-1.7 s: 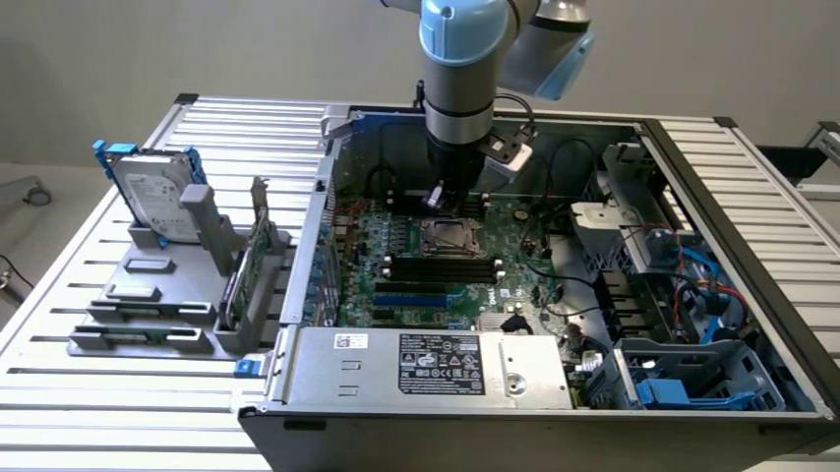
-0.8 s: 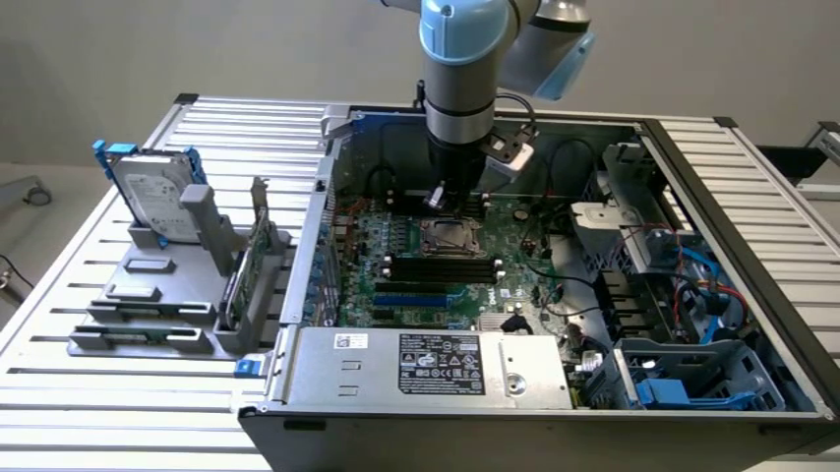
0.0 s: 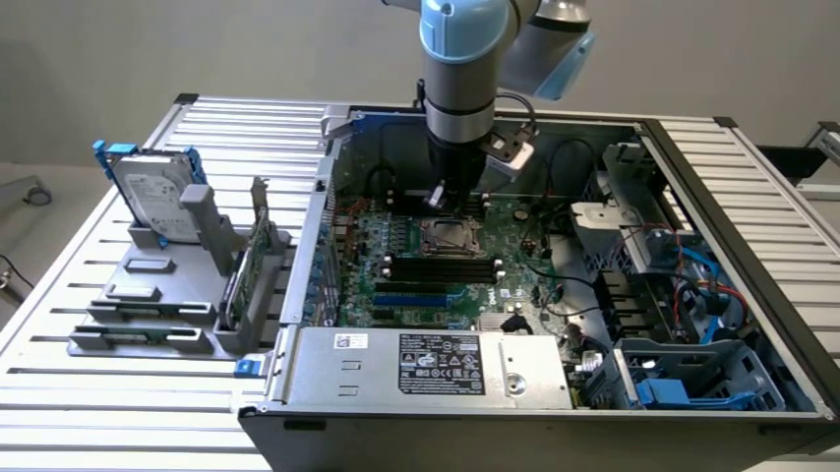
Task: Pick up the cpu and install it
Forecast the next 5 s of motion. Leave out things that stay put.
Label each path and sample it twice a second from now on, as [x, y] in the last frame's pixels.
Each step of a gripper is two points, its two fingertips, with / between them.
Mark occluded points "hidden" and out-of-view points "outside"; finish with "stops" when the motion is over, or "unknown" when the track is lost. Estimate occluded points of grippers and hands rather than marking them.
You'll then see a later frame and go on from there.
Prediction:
gripper: [458, 214]/[458, 214] [458, 212]/[459, 212] [455, 211]/[455, 211] [452, 209]/[452, 209] [451, 207]/[452, 206] [451, 206]/[452, 206] [449, 203]/[449, 203] [439, 201]/[439, 200] stops

